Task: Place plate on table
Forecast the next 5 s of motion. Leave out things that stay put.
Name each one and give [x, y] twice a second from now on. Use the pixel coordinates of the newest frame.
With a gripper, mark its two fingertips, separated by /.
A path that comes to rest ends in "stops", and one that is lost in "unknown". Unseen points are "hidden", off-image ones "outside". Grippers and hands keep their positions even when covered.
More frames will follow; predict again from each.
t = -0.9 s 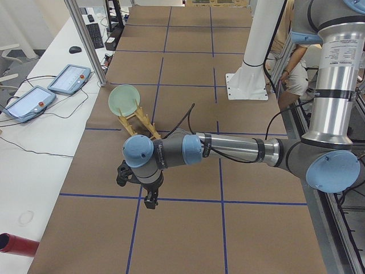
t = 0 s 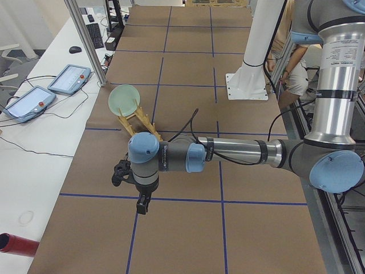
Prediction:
pale green plate: [124, 100] [124, 100] [124, 100] [124, 100] [124, 100] [123, 100] [135, 92] [150, 83] [162, 86] [174, 96] [186, 105]
black robot gripper: [141, 214]/[143, 211] [135, 167]/[136, 164] [128, 133]/[130, 130] [122, 102]/[124, 98] [123, 98]/[124, 95] [124, 95]/[125, 93] [134, 84]/[135, 82] [146, 72]/[148, 70] [155, 74]/[156, 72] [163, 81]/[164, 79] [171, 89]/[172, 87]

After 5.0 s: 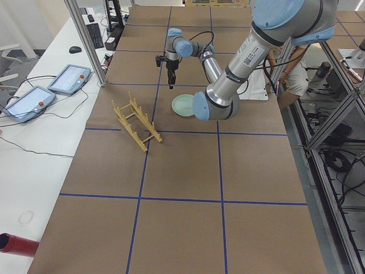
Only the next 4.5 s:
black robot gripper: [171, 89]/[172, 87] [162, 133]/[163, 130] [153, 176]/[155, 173] [148, 207]/[150, 204] [154, 208]/[156, 205] [160, 208]/[161, 205] [162, 208]/[163, 205] [164, 208]/[165, 205] [162, 206]/[164, 203] [157, 199]/[158, 196]

